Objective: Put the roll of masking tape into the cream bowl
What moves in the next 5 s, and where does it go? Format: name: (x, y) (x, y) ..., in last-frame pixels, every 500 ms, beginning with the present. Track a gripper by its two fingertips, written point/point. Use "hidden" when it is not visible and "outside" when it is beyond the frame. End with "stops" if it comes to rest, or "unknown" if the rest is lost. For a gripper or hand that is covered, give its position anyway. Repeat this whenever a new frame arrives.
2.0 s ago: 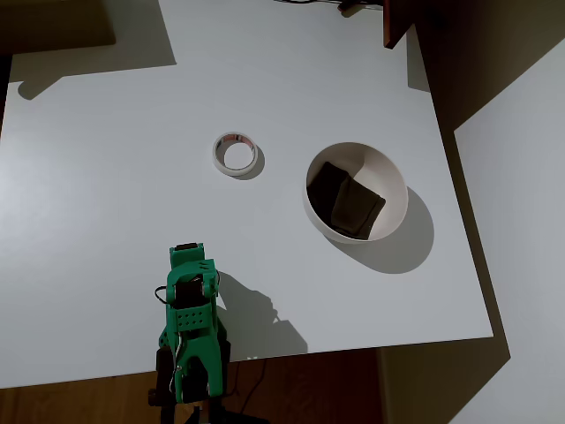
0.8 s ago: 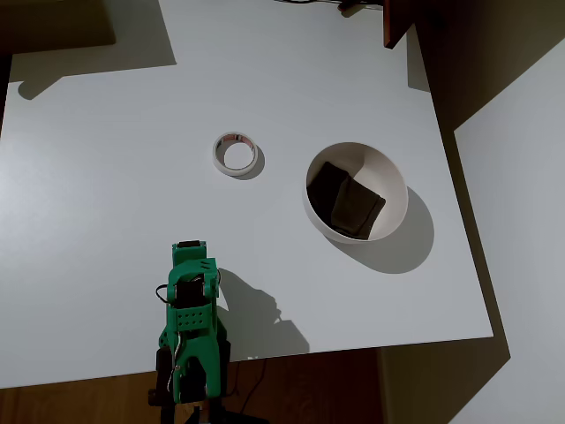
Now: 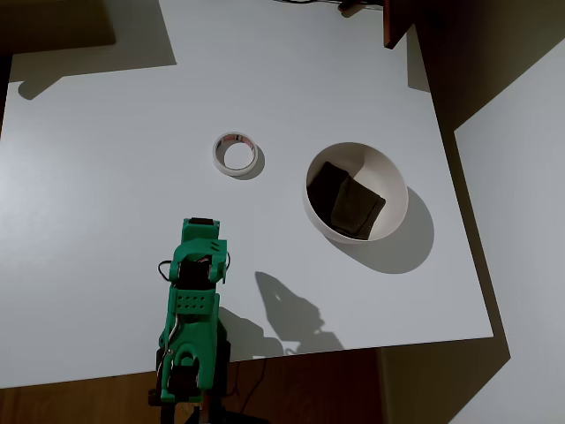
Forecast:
roll of masking tape: (235, 154) (235, 154) (235, 154) (235, 154) (235, 154) (235, 154) (235, 154) (237, 155) (230, 154) (226, 120) (242, 106)
gripper: (205, 224)/(205, 224) (233, 192)/(233, 192) (245, 166)/(246, 166) (237, 165)/(240, 156) (234, 171)/(238, 152) (230, 177)/(233, 160) (235, 183)/(239, 167) (232, 180)/(233, 176) (223, 174)/(224, 171) (222, 144)/(223, 140) (235, 137)/(236, 132)

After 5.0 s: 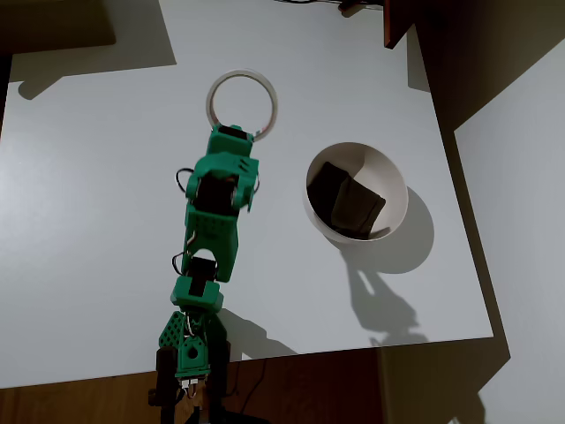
roll of masking tape: (242, 106) (335, 130) (374, 172) (366, 193) (352, 197) (346, 198) stops
gripper: (235, 137)/(236, 132) (318, 155)/(320, 151) (357, 190)/(360, 187) (347, 216)/(350, 213) (339, 208)/(349, 198) (344, 196)/(344, 196) (295, 167)/(295, 167) (228, 147)/(228, 147) (185, 178)/(185, 178) (187, 207)/(187, 207) (188, 227)/(188, 227)

